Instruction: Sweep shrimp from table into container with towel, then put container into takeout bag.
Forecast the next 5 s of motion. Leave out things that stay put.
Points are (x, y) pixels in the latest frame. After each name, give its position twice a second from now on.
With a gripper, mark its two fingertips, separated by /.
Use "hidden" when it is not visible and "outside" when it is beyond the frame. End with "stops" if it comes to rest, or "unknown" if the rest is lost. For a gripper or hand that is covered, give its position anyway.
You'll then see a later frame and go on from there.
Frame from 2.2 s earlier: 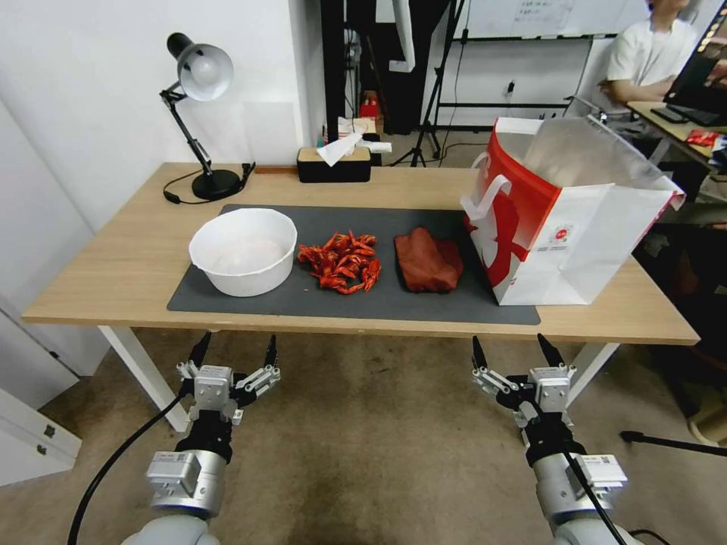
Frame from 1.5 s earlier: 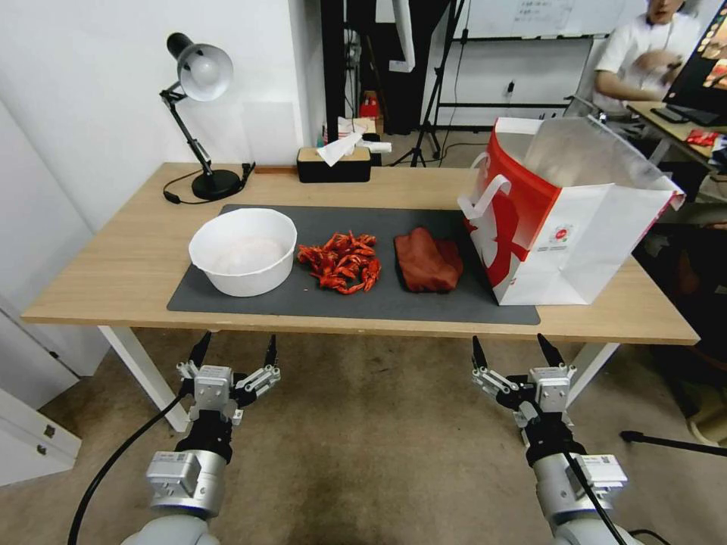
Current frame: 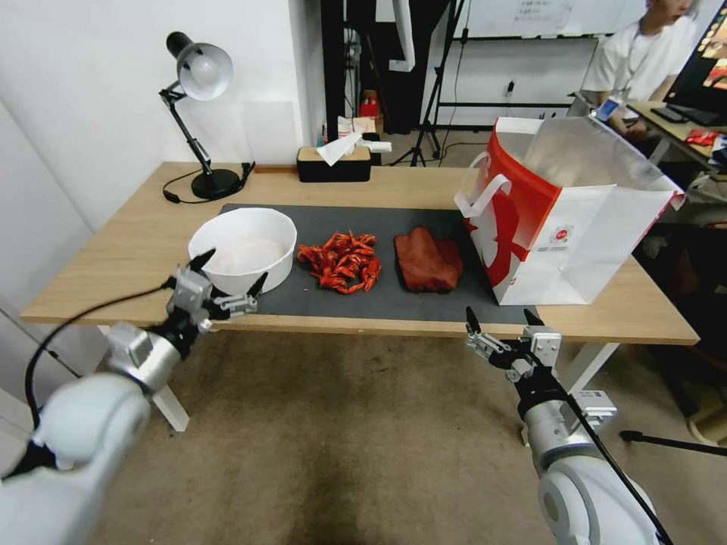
white plastic container: (243, 252) (243, 252) (243, 252) (240, 251) (237, 250) (267, 257) (316, 339) (345, 441) (329, 403) (326, 367) (327, 366)
robot's left gripper: (215, 254)/(264, 277) (231, 257)/(256, 299) (242, 254)/(258, 294) (252, 268)/(259, 300) (248, 281)/(249, 290) (259, 277)/(259, 277) (328, 389)/(328, 390) (324, 533)/(324, 533) (314, 451)/(314, 451) (314, 414)/(314, 414) (316, 413)/(316, 413)
robot's right gripper: (526, 311)/(470, 309) (519, 303)/(464, 302) (517, 304)/(463, 303) (520, 305)/(465, 303) (521, 305)/(467, 303) (520, 305)/(466, 303) (519, 306)/(465, 304) (519, 306)/(465, 304) (520, 305)/(465, 303) (515, 291)/(461, 290) (475, 258)/(427, 258)

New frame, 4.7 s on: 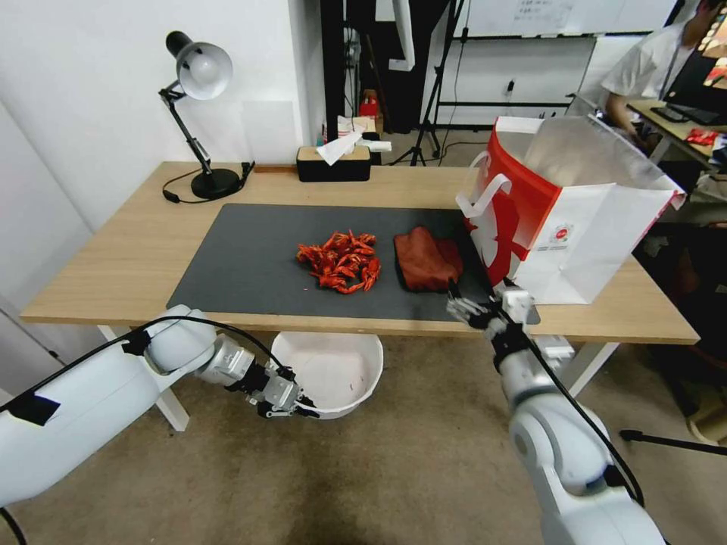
reddish-brown towel: (428, 261) (428, 261) (428, 261) (428, 261) (428, 260) (425, 257) (424, 257) (413, 232) (398, 206) (371, 209) (355, 223)
robot's right gripper: (499, 273)/(447, 274) (466, 253)/(419, 253) (451, 256)/(406, 256) (449, 259)/(405, 257) (443, 266)/(408, 263) (431, 268)/(418, 266) (426, 266)/(422, 265) (424, 235)/(421, 236) (409, 202)/(406, 203) (381, 215)/(378, 216) (370, 227)/(367, 228)

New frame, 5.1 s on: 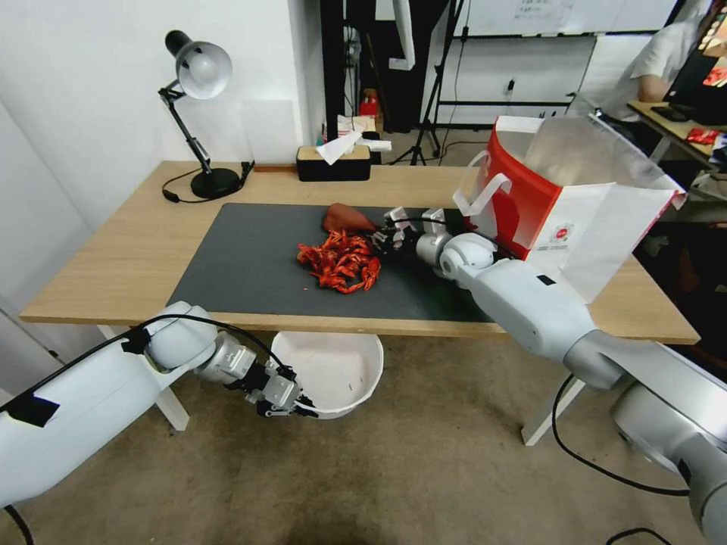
white plastic container: (327, 367) (327, 366) (332, 365) (333, 363) (330, 360) (328, 360) (326, 361) (324, 362) (318, 360) (305, 357) (301, 357)
reddish-brown towel: (352, 225) (348, 236) (344, 247) (345, 255) (349, 261) (350, 266) (352, 270) (345, 276) (336, 286) (333, 294) (331, 291)
pile of red shrimp: (342, 262) (338, 270) (330, 284) (325, 290) (324, 292) (323, 296) (323, 299) (316, 307) (312, 320) (305, 329) (302, 331)
robot's left gripper: (314, 413)/(314, 414) (314, 413)/(314, 413) (318, 414)/(317, 414) (324, 406)/(324, 406) (324, 404)/(324, 404) (323, 403)/(323, 404) (320, 405)/(320, 405) (318, 405)/(318, 405) (315, 403)/(315, 403) (303, 397)/(303, 397) (301, 398)/(301, 398)
robot's right gripper: (366, 229)/(363, 231) (361, 248)/(359, 250) (356, 261)/(354, 263) (358, 268)/(356, 271) (365, 277)/(363, 279) (366, 280)/(364, 283) (364, 285)/(362, 287) (357, 288)/(355, 291) (350, 296)/(349, 299) (350, 304)/(348, 307) (345, 306)/(343, 309)

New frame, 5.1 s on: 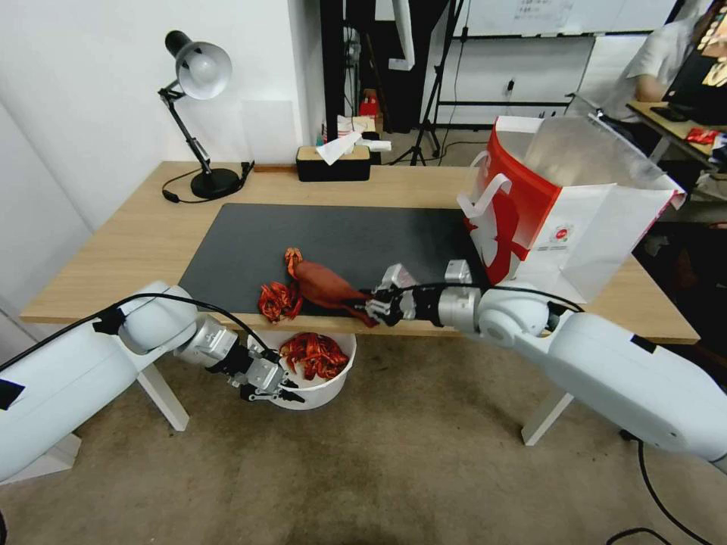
white plastic container: (301, 358) (299, 359) (297, 367) (294, 365) (286, 362) (278, 360) (276, 360) (279, 361) (278, 360) stops
reddish-brown towel: (331, 290) (345, 243) (326, 224) (309, 225) (290, 240) (279, 254) (263, 269) (258, 283) (256, 297) (249, 303) (237, 288)
pile of red shrimp: (302, 332) (300, 330) (299, 332) (298, 332) (293, 332) (289, 332) (288, 335) (290, 341) (288, 345) (284, 349) (285, 351)
robot's left gripper: (301, 398)/(300, 398) (298, 399)/(298, 399) (289, 410)/(289, 410) (285, 410)/(285, 410) (275, 408)/(275, 408) (269, 404)/(268, 404) (269, 403)/(269, 403) (274, 405)/(274, 405) (274, 401)/(274, 402) stops
robot's right gripper: (349, 295)/(347, 298) (364, 247)/(362, 249) (337, 224)/(334, 227) (323, 226)/(321, 229) (306, 240)/(304, 243) (294, 256)/(292, 259) (282, 269)/(281, 272) (280, 282)/(278, 286) (276, 296)/(275, 300) (272, 321)/(271, 325) (257, 288)/(255, 292)

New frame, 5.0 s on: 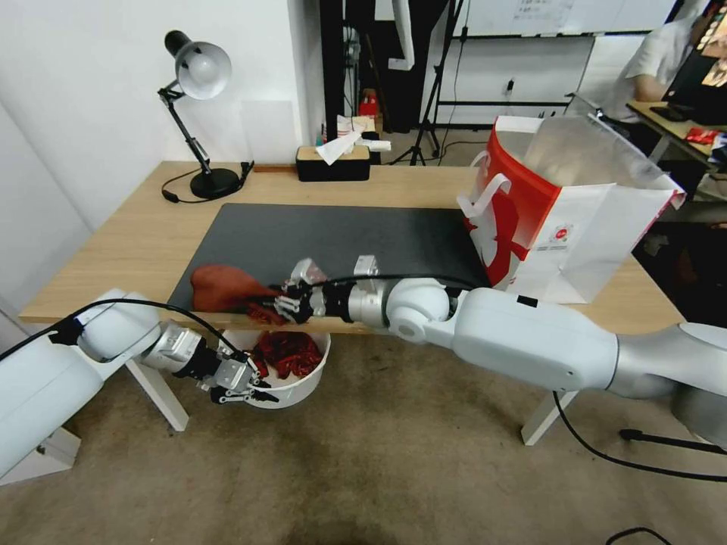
reddish-brown towel: (234, 292) (276, 233) (288, 252) (281, 278) (271, 298) (266, 321) (262, 338) (261, 318) (308, 258) (378, 241) (407, 249)
robot's right gripper: (257, 288)/(255, 292) (296, 238)/(293, 241) (304, 255)/(302, 258) (296, 287)/(294, 290) (286, 307)/(284, 310) (281, 329)/(279, 333) (280, 347)/(278, 351) (283, 327)/(281, 331) (325, 250)/(321, 253) (397, 245)/(393, 248) (418, 258)/(414, 260)

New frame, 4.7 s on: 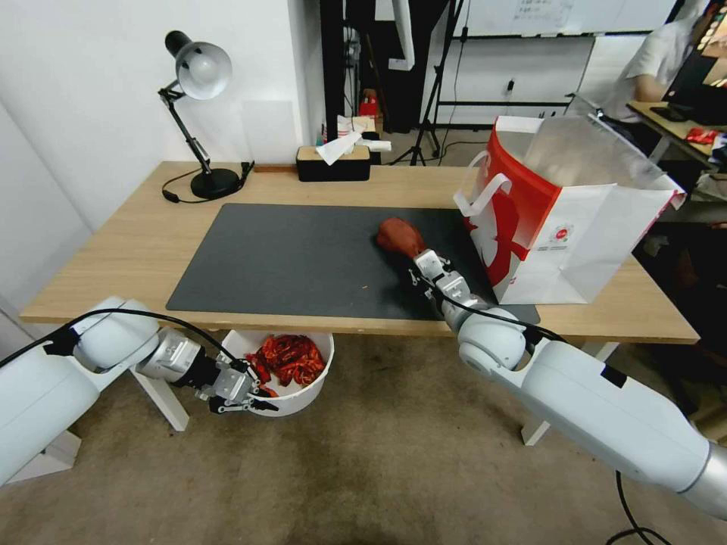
white plastic container: (277, 363) (279, 364) (277, 364) (275, 363) (276, 365) (278, 366) (282, 375) (290, 412) (316, 389) (321, 331) (323, 250)
reddish-brown towel: (406, 245) (408, 252) (411, 258) (415, 263) stops
pile of red shrimp: (286, 362) (289, 362) (286, 362) (284, 362) (286, 363) (288, 364) (291, 374) (296, 413) (325, 392) (332, 335) (335, 253)
robot's left gripper: (274, 406)/(274, 406) (275, 408)/(275, 408) (274, 408)/(274, 408) (273, 407)/(273, 407) (276, 407)/(276, 407) (277, 408)/(277, 409) (277, 418)/(277, 418) (278, 469)/(278, 469) (305, 484)/(305, 485) (306, 395)/(306, 395) (322, 300)/(322, 300)
robot's right gripper: (412, 251)/(409, 253) (424, 257)/(413, 264) (437, 250)/(405, 267) (448, 242)/(402, 262) (495, 285)/(441, 303) (509, 336)/(454, 348) (508, 337)/(454, 349) (509, 333)/(455, 345) (507, 333)/(453, 345) (505, 335)/(451, 347) (513, 343)/(457, 353)

